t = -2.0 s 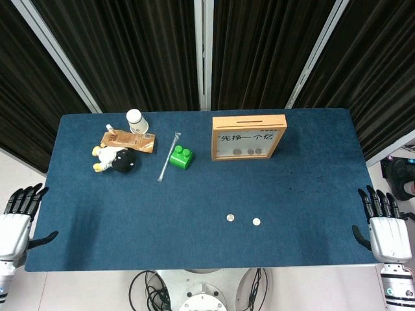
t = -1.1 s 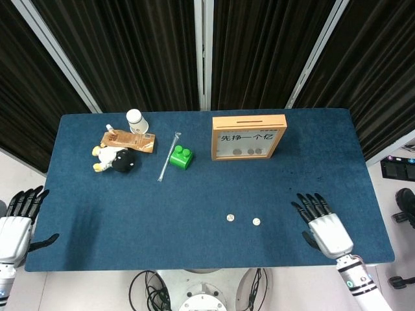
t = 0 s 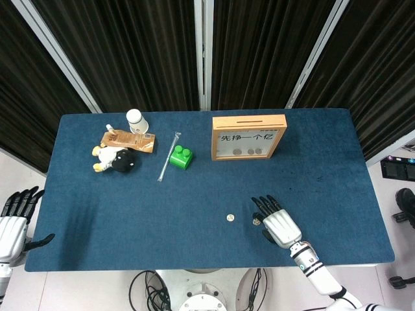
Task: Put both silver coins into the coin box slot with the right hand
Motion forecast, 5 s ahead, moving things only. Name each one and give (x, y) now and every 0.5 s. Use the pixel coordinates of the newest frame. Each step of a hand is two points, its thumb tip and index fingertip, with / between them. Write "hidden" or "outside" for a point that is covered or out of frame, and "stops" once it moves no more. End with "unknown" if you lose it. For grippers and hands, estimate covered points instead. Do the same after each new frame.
silver coin: (257, 222) (257, 222) (257, 222) (257, 222) (257, 222) (260, 224) (260, 223) (261, 223) (264, 205) (269, 159) (265, 129)
right robot hand: (263, 231)/(254, 216) (261, 229)/(254, 217) (261, 229)/(254, 218) (260, 228)/(253, 218) (259, 226)/(253, 218) (261, 226)/(256, 218) (260, 225)/(255, 215) (260, 225)/(257, 218) (264, 207)/(261, 200) (272, 163)/(270, 156) (266, 133)/(265, 125)

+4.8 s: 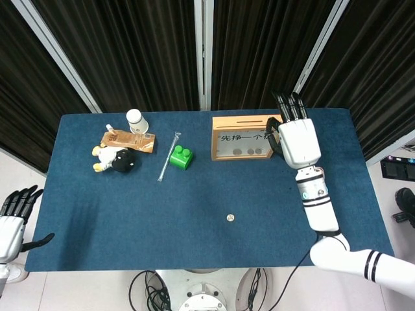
silver coin: (267, 134) (261, 122) hidden hidden hidden (244, 151) hidden (254, 152) stops
left robot hand: (54, 234)/(43, 189) (54, 234)/(44, 189) (54, 234)/(43, 188) (54, 232)/(43, 188) (54, 232)/(43, 187) (54, 231)/(42, 187) (53, 232)/(41, 187) (52, 233)/(40, 189) (50, 234)/(37, 190) (48, 234)/(34, 190) (47, 234)/(33, 190)
right robot hand: (269, 137)/(267, 130) (262, 126)/(261, 118) (258, 123)/(257, 115) (256, 123)/(255, 117) (255, 124)/(254, 117) (255, 124)/(255, 95) (254, 148)/(243, 118) (258, 188)/(241, 164) (251, 221)/(239, 206) (240, 224)/(230, 213) (236, 222)/(229, 213)

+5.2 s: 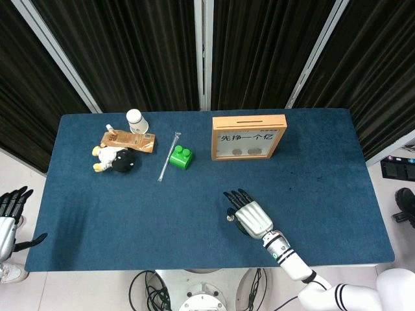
silver coin: (230, 218) (230, 218) (230, 218) (231, 218) (232, 219) (230, 219) (230, 221) (229, 221) (229, 221) (236, 192) (247, 146)
right robot hand: (236, 222)/(229, 213) (236, 222)/(229, 213) (235, 221)/(228, 213) (235, 220)/(229, 214) (234, 220)/(229, 214) (232, 221)/(226, 212) (231, 222)/(225, 213) (230, 223)/(226, 217) (230, 222)/(227, 217) (237, 194)/(234, 188) (249, 149)/(247, 143)

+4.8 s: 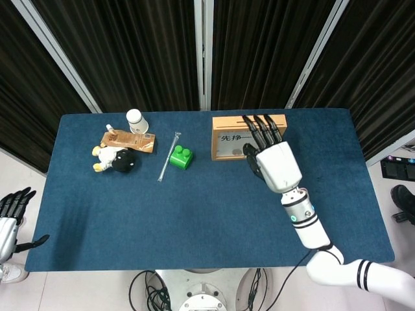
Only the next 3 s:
silver coin: (246, 156) (249, 131) (250, 118) (250, 120) (250, 130) (249, 150) (251, 151)
right robot hand: (248, 159)/(245, 153) (251, 135)/(249, 127) (253, 122)/(251, 114) (253, 123)/(252, 116) (253, 123)/(252, 109) (260, 129)/(258, 98) (284, 149)/(283, 112)

